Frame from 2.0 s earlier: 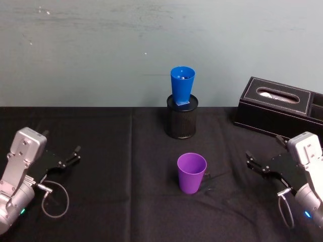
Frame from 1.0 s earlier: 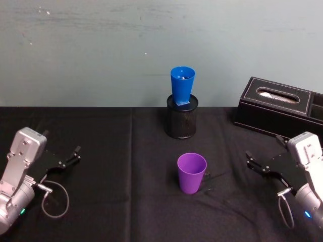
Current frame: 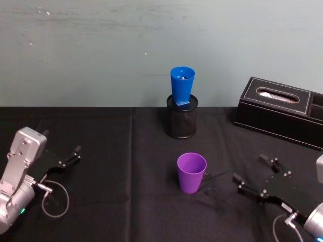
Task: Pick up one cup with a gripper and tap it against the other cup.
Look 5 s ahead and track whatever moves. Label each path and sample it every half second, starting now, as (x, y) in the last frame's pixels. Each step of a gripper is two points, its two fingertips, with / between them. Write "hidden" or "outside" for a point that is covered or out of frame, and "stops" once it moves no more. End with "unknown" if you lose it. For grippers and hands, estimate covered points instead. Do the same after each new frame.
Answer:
purple plastic cup: (191, 172) (191, 172) (193, 172) (193, 172) (194, 172) (194, 172) (193, 172) (191, 172) (191, 172) (191, 171) (192, 155)
right gripper: (234, 175)/(260, 156) (205, 190)/(227, 168) (191, 188)/(211, 166) (187, 182)/(207, 161) (182, 177)/(202, 157) (178, 172)/(199, 153) (177, 172)/(198, 153) (176, 172)/(197, 153) (177, 170)/(196, 154) (177, 170)/(195, 154) (177, 153)/(196, 137)

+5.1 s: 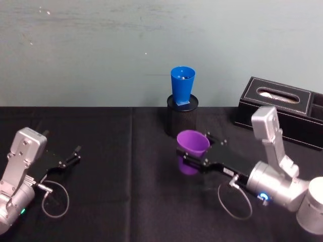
purple plastic cup: (192, 151) (188, 128) (188, 126) (188, 124) (188, 123) (188, 123) (187, 122) (184, 113) (182, 99) (183, 92) (185, 90)
right gripper: (177, 149)/(196, 133) (173, 125)/(192, 108) (172, 123)/(192, 106) (172, 121)/(191, 104) (172, 120)/(191, 103) (172, 120)/(191, 103) (171, 119)/(190, 103) (169, 109)/(188, 93) (167, 94)/(186, 80) (168, 87)/(188, 74) (170, 85)/(189, 72)

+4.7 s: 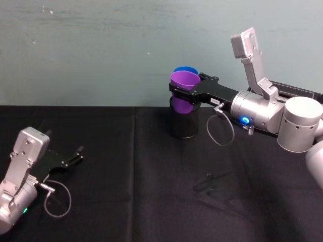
purple plastic cup: (184, 91) (185, 89) (186, 88) (188, 86) (187, 85) (186, 81) (186, 79) stops
right gripper: (170, 86)/(189, 73) (171, 84)/(190, 71) (172, 82)/(191, 70) (173, 81)/(192, 69) (173, 80)/(192, 68) (172, 76)/(191, 64) (172, 74)/(191, 63) stops

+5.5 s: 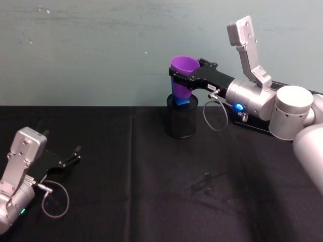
purple plastic cup: (184, 76) (183, 87) (182, 101) (181, 122) (183, 139) (186, 147) (186, 150) (185, 154) (184, 158) (183, 167) (185, 173)
right gripper: (169, 71)/(188, 59) (168, 82)/(187, 69) (167, 98)/(186, 82) (166, 120)/(185, 102) (168, 139)/(186, 120) (171, 147)/(189, 129) (171, 150)/(190, 133) (170, 153)/(189, 136) (169, 157)/(188, 141) (168, 166)/(187, 149) (170, 172)/(189, 155)

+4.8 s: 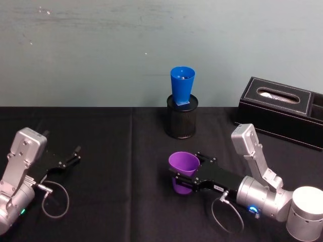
right gripper: (169, 171)/(188, 154) (173, 174)/(191, 158) (172, 176)/(192, 156) (170, 174)/(191, 152) (190, 152)/(214, 137) (211, 136)/(239, 130) (215, 137)/(243, 133) stops

